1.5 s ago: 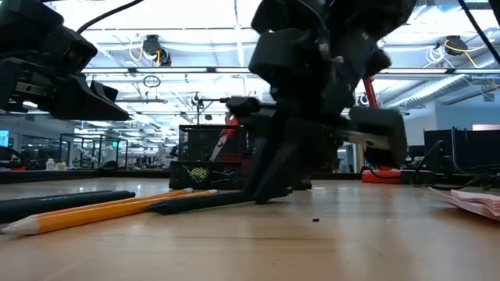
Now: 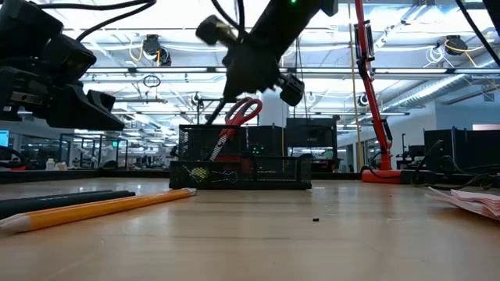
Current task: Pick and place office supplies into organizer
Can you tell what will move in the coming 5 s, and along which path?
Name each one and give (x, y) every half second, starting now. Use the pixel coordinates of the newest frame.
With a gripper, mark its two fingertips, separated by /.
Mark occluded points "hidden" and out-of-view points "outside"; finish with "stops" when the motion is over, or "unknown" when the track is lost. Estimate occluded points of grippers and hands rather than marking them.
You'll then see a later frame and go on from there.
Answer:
black pen: (215, 115) (215, 124) (214, 132) (214, 141) (215, 146) stops
robot's left gripper: (122, 126)/(120, 126) (123, 124)/(121, 124) (123, 125)/(121, 124) (123, 125)/(121, 125) (123, 125)/(121, 125) (122, 115)/(121, 115) (122, 114)/(120, 113) (143, 148)/(141, 148) (178, 177)/(177, 177) (174, 182)/(173, 182) (165, 158)/(163, 159)
robot's right gripper: (230, 96)/(228, 94) (228, 108)/(225, 106) (229, 124)/(225, 121) (227, 121)/(220, 115) (232, 66)/(228, 59) (248, 11)/(247, 11) (255, 48)/(255, 48) (261, 51)/(261, 51) (263, 60)/(263, 60) stops

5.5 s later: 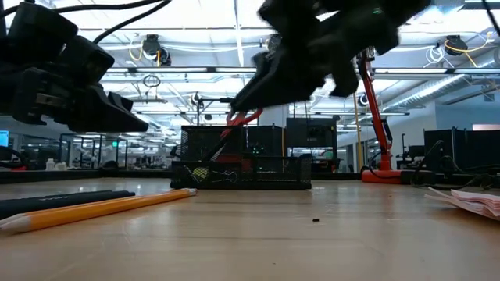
robot's left gripper: (146, 127)/(145, 126) (143, 135)/(142, 134) (142, 137)/(140, 137) (143, 137)/(142, 137) (142, 140)/(141, 140) (113, 161)/(110, 161) (128, 136)/(124, 138) (183, 106)/(153, 126) (174, 152)/(129, 177) (163, 185)/(128, 202) (155, 188)/(128, 199)
robot's right gripper: (235, 108)/(231, 106) (194, 134)/(192, 132) (201, 135)/(196, 133) (190, 162)/(180, 156) (188, 186)/(177, 178) (182, 151)/(176, 149) (224, 70)/(223, 71) (289, 66)/(288, 67) (289, 66)/(288, 67) stops

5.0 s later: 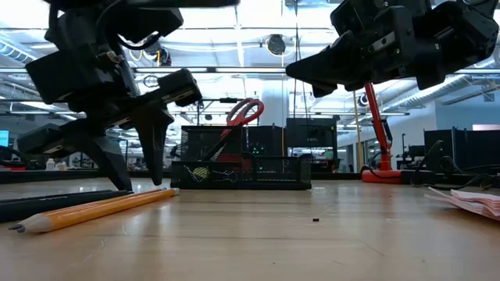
yellow pencil: (87, 208) (87, 208) (87, 208) (87, 208) (86, 208) (82, 208) (107, 181) (150, 136) (192, 91) (204, 80) (194, 95)
yellow pencil: (97, 211) (97, 211) (97, 211) (97, 211) (97, 211) (97, 211) (133, 212) (194, 213) (255, 215) (277, 215) (276, 215)
robot's left gripper: (155, 188)/(128, 199) (157, 195)/(129, 201) (161, 197)/(133, 199) (160, 206)/(132, 207) (147, 207)/(135, 207) (149, 207)/(143, 207) (171, 178)/(166, 179) (183, 142)/(180, 143) (199, 62)/(197, 63) (192, 64)/(190, 65) (185, 79)/(182, 80)
robot's right gripper: (287, 69)/(285, 70) (287, 70)/(286, 71) (287, 71)/(286, 72) (288, 76)/(287, 77) (288, 75)/(287, 76) (288, 75)/(287, 76) (288, 75)/(287, 76) (289, 77)/(287, 78) (289, 80)/(288, 81) stops

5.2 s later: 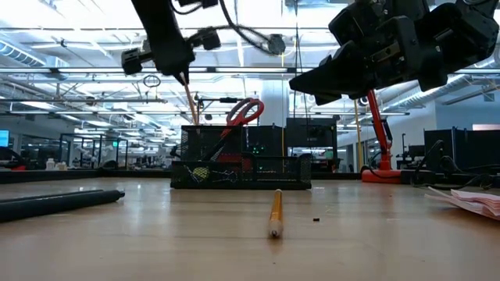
yellow pencil: (190, 102) (192, 111) (195, 120) (197, 125) stops
robot's left gripper: (185, 83)/(183, 84) (195, 101)/(193, 101) (196, 107)/(194, 107) (204, 110)/(202, 111) (206, 103)/(205, 103) (203, 105)/(203, 105) (209, 100)/(209, 100) (212, 87)/(212, 87) (205, 39)/(205, 39) outside outside
robot's right gripper: (290, 84)/(289, 85) (289, 82)/(288, 83) (286, 88)/(285, 88) (287, 90)/(286, 91) (287, 89)/(286, 90) (286, 90)/(285, 90) (280, 89)/(280, 90) (277, 67)/(278, 71) (287, 58)/(286, 70) (274, 48)/(274, 62) (259, 43)/(258, 60)

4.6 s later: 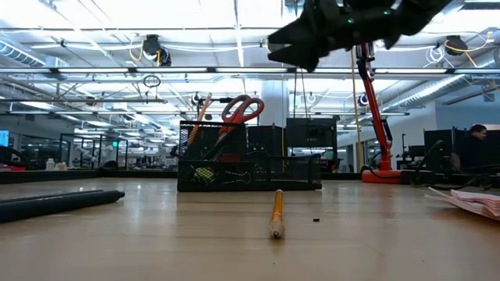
robot's left gripper: outside outside (118, 22)/(116, 22) (116, 30)/(112, 29) (116, 30)/(113, 29) (116, 29)/(113, 29) (115, 30)/(112, 30) (115, 30)/(112, 30) (114, 35)/(111, 34) stops
robot's right gripper: (268, 40)/(269, 56) (256, 51)/(256, 67) (224, 46)/(228, 65) (220, 69)/(227, 89) (212, 78)/(221, 97) (208, 91)/(218, 109) (202, 91)/(212, 109) (200, 90)/(206, 102) (201, 89)/(202, 90) (200, 89)/(203, 97) (198, 88)/(206, 101)

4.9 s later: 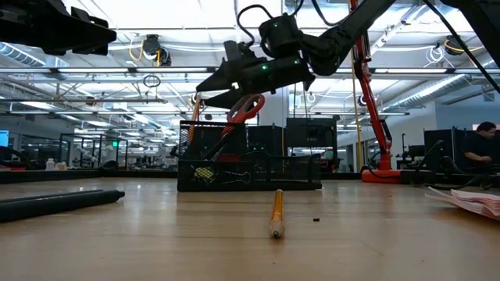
black pen: (216, 146) (216, 146) (216, 146) (226, 149) (232, 151) stops
yellow pencil: (194, 123) (194, 123) (194, 123) (203, 121) (205, 119) (207, 101) (226, 79) (244, 73) (243, 82) (240, 89) (236, 95)
black mesh organizer: (247, 158) (247, 158) (247, 158) (253, 159) (257, 159) stops
red-handled scissors: (234, 129) (235, 128) (235, 128) (242, 130) (246, 133) stops
robot's right gripper: (198, 87)/(205, 100) (196, 88)/(206, 100) (188, 100)/(198, 111) (188, 96)/(189, 97) (184, 90)/(185, 91) (189, 70)/(189, 71) (216, 40)/(216, 41) (242, 40)/(243, 41) (248, 44)/(248, 45) (234, 51)/(235, 52) (234, 69)/(235, 70)

